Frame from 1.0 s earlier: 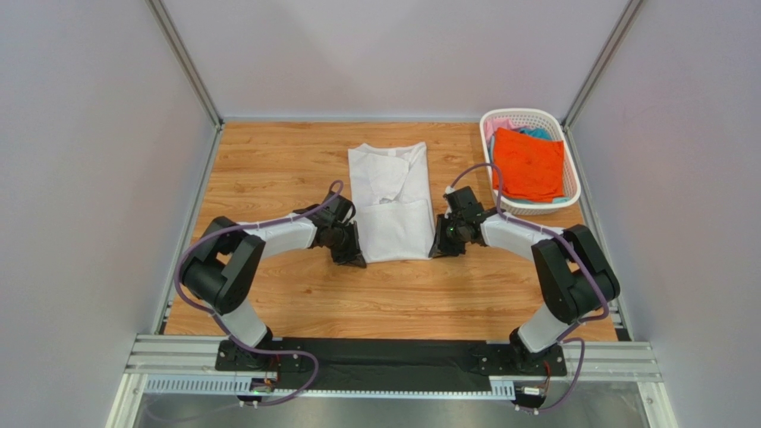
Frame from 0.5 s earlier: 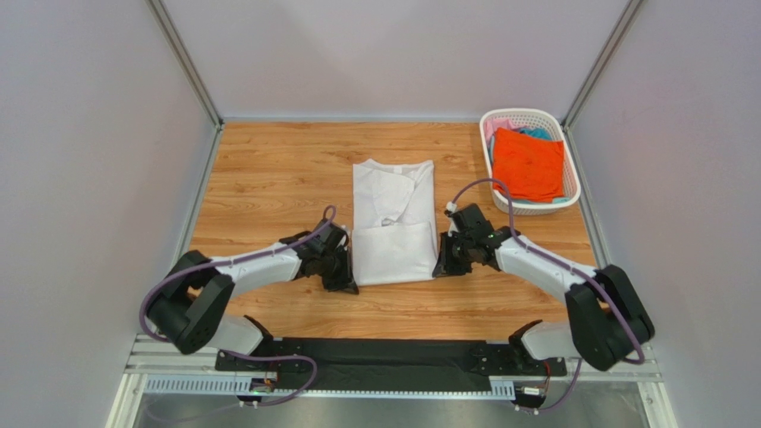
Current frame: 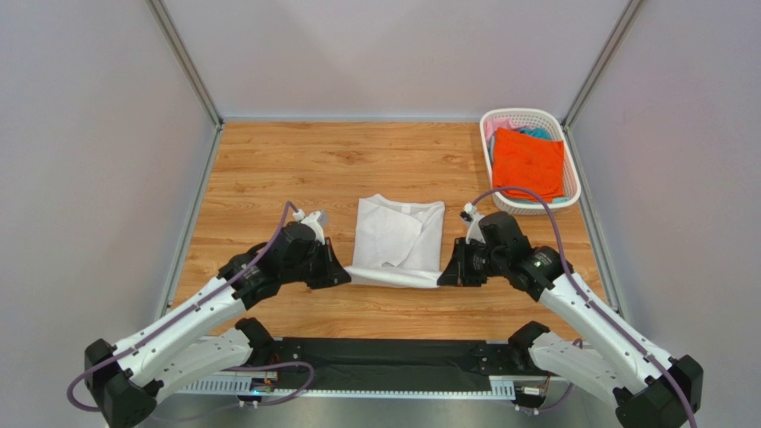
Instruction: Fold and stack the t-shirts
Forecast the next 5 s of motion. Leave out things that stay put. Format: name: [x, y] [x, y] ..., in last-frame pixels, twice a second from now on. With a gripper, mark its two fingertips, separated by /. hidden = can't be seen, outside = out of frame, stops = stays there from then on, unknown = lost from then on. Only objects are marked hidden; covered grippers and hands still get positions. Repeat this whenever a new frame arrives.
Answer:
white t-shirt: [398, 241] [399, 237] [401, 228] [401, 217] [401, 213] [401, 213] [401, 213] [401, 213] [388, 211] [331, 195] [289, 179]
robot's left gripper: [350, 278]/[350, 278] [356, 232]/[356, 232] [367, 205]/[367, 205] [372, 186]/[377, 185] [346, 190]/[375, 184] [310, 245]/[339, 236] [332, 237]/[359, 229] [359, 216]/[371, 213] [357, 213]/[357, 213] [294, 187]/[294, 187] [239, 166]/[239, 166]
robot's right gripper: [439, 282]/[440, 282] [443, 243]/[444, 243] [445, 219]/[446, 219] [434, 190]/[445, 194] [423, 188]/[452, 192] [439, 224]/[469, 228] [449, 235]/[478, 239] [456, 241]/[487, 245] [460, 242]/[492, 246] stops

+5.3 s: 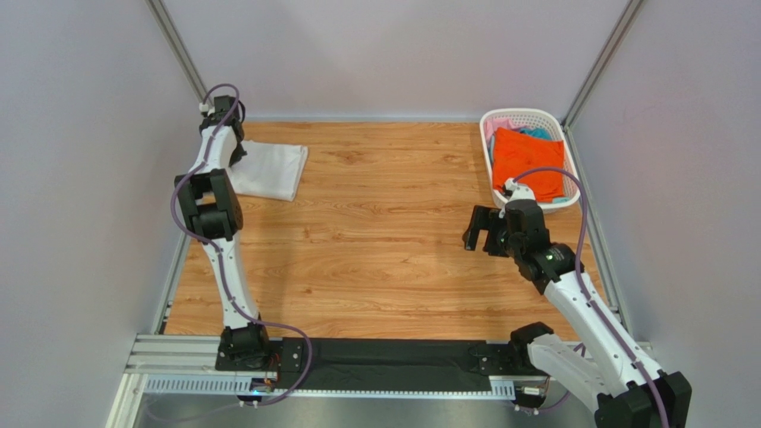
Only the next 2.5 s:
robot's left gripper: [227, 165]/[227, 165] [210, 177]/[227, 170] [214, 191]/[238, 176] [220, 190]/[244, 172] [242, 184]/[268, 165] [301, 258]/[332, 249]

